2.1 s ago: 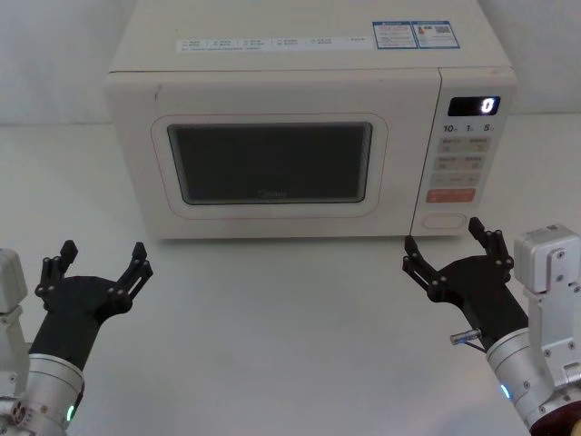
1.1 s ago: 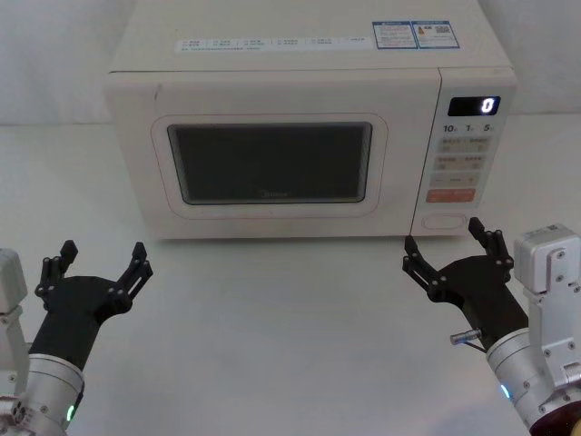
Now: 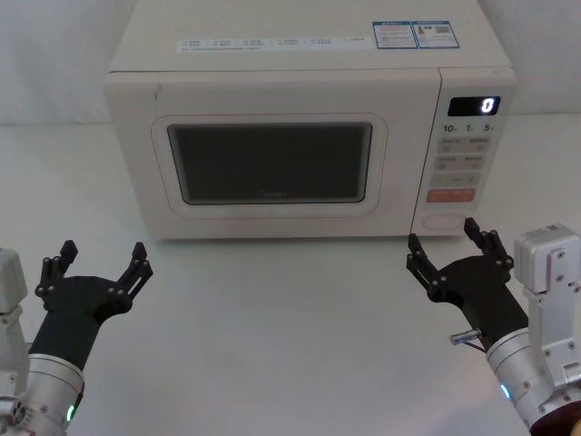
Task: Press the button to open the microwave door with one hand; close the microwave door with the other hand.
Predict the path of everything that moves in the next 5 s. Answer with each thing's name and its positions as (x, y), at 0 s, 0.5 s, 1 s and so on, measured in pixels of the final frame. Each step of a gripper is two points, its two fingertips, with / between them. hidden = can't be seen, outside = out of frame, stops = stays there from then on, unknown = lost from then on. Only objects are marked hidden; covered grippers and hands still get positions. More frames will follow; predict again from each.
right gripper: (413, 237)/(468, 221) (427, 233)/(455, 225) (438, 233)/(448, 230) (451, 231)/(459, 229) (461, 239)/(468, 238) (449, 233)/(455, 231) (438, 224)/(445, 223) (450, 221)/(456, 220) (451, 225)/(457, 224) (449, 223)/(455, 221) (446, 220)/(453, 218)

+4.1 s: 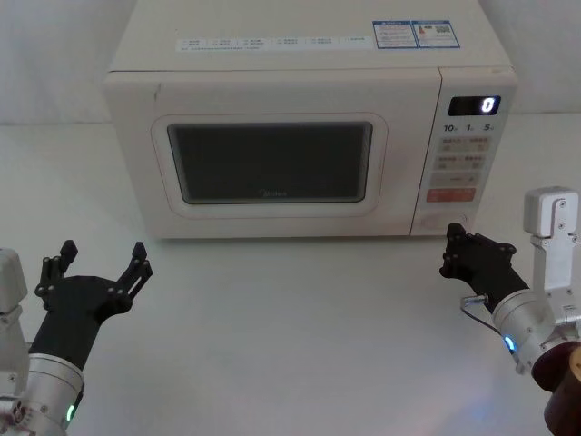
white microwave door with window: (274, 153) (274, 153) (274, 153) (274, 153) (274, 153) (274, 152) (274, 151) (272, 151) (269, 195) (235, 221) (192, 243)
right gripper: (451, 226)/(458, 224) (448, 223)/(455, 221) (446, 219)/(452, 217) (443, 218)/(449, 216) (442, 217)/(449, 215) (444, 216)/(450, 214) (443, 213)/(449, 213) (439, 213)/(446, 212) (436, 213)/(442, 212) (440, 216)/(446, 214) (445, 220)/(452, 218)

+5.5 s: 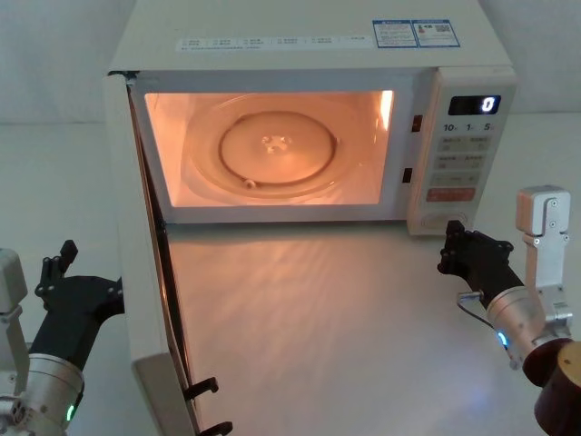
left gripper: (71, 243)/(139, 245) (71, 243)/(139, 245) (71, 243)/(139, 245) (71, 243)/(139, 245) (71, 243)/(139, 245) (71, 243)/(139, 245) (73, 243)/(137, 245) (75, 242)/(134, 244) (83, 242)/(126, 243) (95, 244)/(113, 245) (94, 243)/(101, 244)
right gripper: (451, 223)/(458, 222) (490, 220)/(496, 219) (528, 217)/(535, 216) (542, 213)/(549, 212) (537, 211)/(548, 209) (526, 211)/(555, 207) (517, 211)/(563, 205) (513, 213)/(569, 205) stops

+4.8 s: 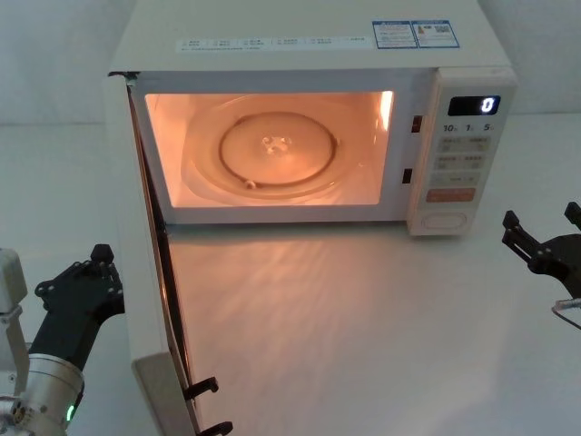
white microwave door with window: (150, 265) (150, 265) (150, 265) (150, 265) (150, 265) (176, 262) (226, 247) (251, 226) (266, 210) (272, 197) (274, 185)
left gripper: (100, 246)/(106, 247) (86, 239)/(93, 240) (73, 231)/(80, 232) (54, 213)/(61, 215) (71, 186)/(78, 191) (125, 175)/(131, 182) (191, 185)/(197, 192) (238, 180)/(244, 187) (283, 174)/(289, 180) (310, 164)/(315, 171) (339, 150)/(344, 156)

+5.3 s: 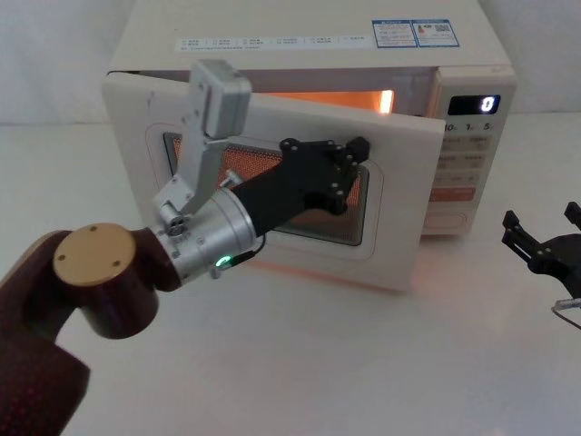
white microwave door with window: (275, 178) (275, 168) (275, 163) (274, 155) stops
left gripper: (361, 140)/(367, 145) (377, 130)/(382, 135) (376, 115)/(381, 121) (371, 101)/(377, 107) (368, 92)/(373, 97) (350, 97)/(355, 103) (301, 125)/(307, 130) (238, 152)/(245, 156) (155, 179)/(161, 181) (71, 205)/(78, 206) (65, 231)/(72, 231)

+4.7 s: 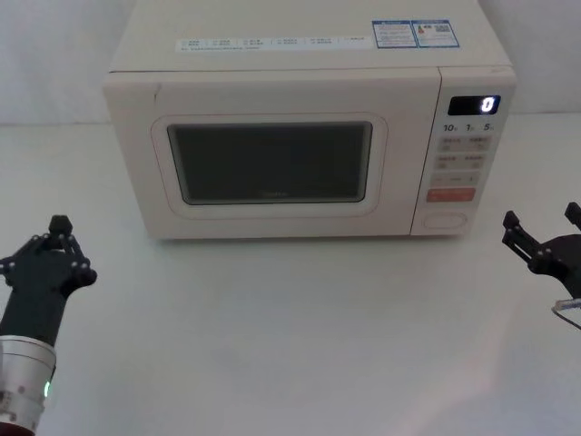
left gripper: (57, 217)/(64, 218) (71, 240)/(77, 240) (78, 234)/(84, 235) (75, 233)/(88, 234) (62, 231)/(103, 231) (49, 232)/(115, 232) stops

